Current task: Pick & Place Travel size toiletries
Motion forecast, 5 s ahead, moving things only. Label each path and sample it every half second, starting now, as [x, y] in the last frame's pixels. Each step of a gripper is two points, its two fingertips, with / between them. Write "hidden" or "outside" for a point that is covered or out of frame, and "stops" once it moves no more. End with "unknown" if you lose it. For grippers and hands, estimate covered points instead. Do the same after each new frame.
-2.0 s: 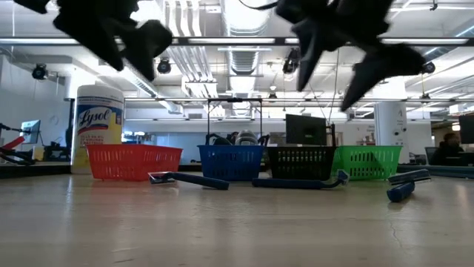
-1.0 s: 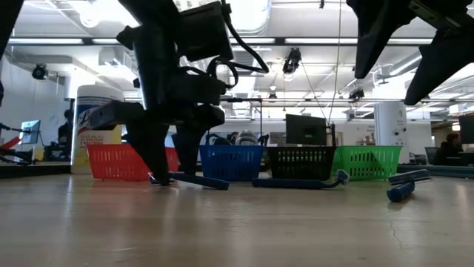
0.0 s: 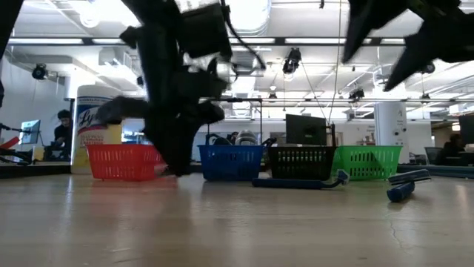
blue disposable razor: [193, 170] [207, 43] hidden hidden hidden hidden hidden hidden hidden [176, 66] [145, 115]
robot's left gripper: [187, 172]/[184, 173] [191, 61]/[189, 57] outside outside outside outside [206, 17]/outside [206, 12]/outside [197, 25]/[196, 21] [179, 68]/[180, 66] [143, 118]/[146, 117]
robot's right gripper: [348, 67]/[384, 91] outside/[298, 13] outside outside outside outside outside outside outside outside outside/[285, 12]

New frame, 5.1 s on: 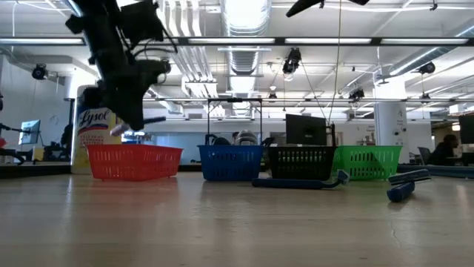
blue disposable razor: [139, 125] [138, 142] [135, 166] [133, 170] stops
blue disposable razor: [407, 185] [407, 185] [407, 185] [407, 185] [407, 185] [407, 185] [407, 185] [408, 188] [348, 78] [292, 15] hidden
robot's left gripper: [140, 127]/[142, 126] [140, 144]/[143, 143] [142, 156]/[146, 155] [140, 154]/[151, 150] [173, 80]/[178, 71] [175, 73]/[177, 64] [177, 70]/[177, 64] [182, 62]/[182, 55] [183, 62]/[187, 51] [218, 11]/outside [230, 16]/outside
robot's right gripper: outside/[287, 13] outside/[288, 12] outside/[294, 14] outside/[307, 16] [365, 85]/[424, 103] [382, 164]/[445, 175] [387, 200]/[436, 205] [415, 197]/[417, 197] [355, 98]/[355, 98] [275, 3]/[275, 4] outside

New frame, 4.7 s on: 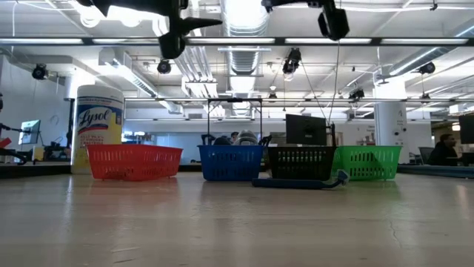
blue disposable razor: [271, 2] hidden hidden hidden hidden [182, 84] [141, 134] [138, 160] [137, 171] stops
robot's left gripper: [220, 21]/outside [232, 11]/outside [232, 0]/outside outside [230, 5]/[230, 1] [179, 96]/[181, 94] [148, 135]/[150, 134] [145, 159]/[149, 158] [149, 142]/[158, 139] [225, 81]/[225, 72] [282, 135]/[282, 132]
robot's right gripper: [266, 4]/[266, 4] outside outside outside outside outside/[255, 27] [251, 14]/[276, 44] [262, 24]/[284, 48] [275, 28]/[301, 53] [314, 28]/[333, 46] [364, 21]/[380, 41]

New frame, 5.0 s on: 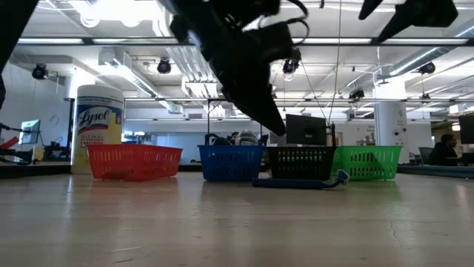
blue disposable razor: [301, 182] [301, 182] [301, 182] [302, 181] [304, 181] [304, 181] [293, 172] [293, 53] hidden hidden hidden
robot's left gripper: [279, 132]/[280, 129] [309, 164]/[304, 166] [285, 192]/[279, 197] [304, 183]/[303, 186] [280, 184]/[278, 187] [269, 188]/[266, 190] [261, 175]/[260, 175] [264, 70]/[264, 69] outside outside outside
robot's right gripper: [362, 20]/[377, 40] [376, 30]/[394, 55] [375, 25]/[394, 53] [376, 27]/[393, 53] [378, 29]/[395, 53] [377, 28]/[396, 55] [377, 27]/[393, 53] [365, 7]/[374, 34] outside outside outside

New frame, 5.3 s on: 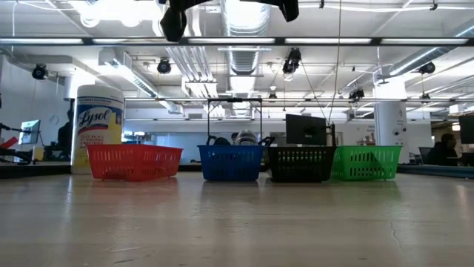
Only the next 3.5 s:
blue disposable razor: hidden hidden [142, 136] [136, 146] [134, 165] [133, 170] stops
robot's left gripper: outside [165, 77]/[167, 76] [132, 136]/[134, 135] [123, 150]/[126, 149] [121, 151]/[133, 146] [173, 77]/[181, 66] [192, 18]/[196, 1] outside
robot's right gripper: outside outside/[257, 25] [252, 6]/[269, 34] [256, 6]/[271, 33] [259, 10]/[275, 37] outside/[282, 19] outside outside

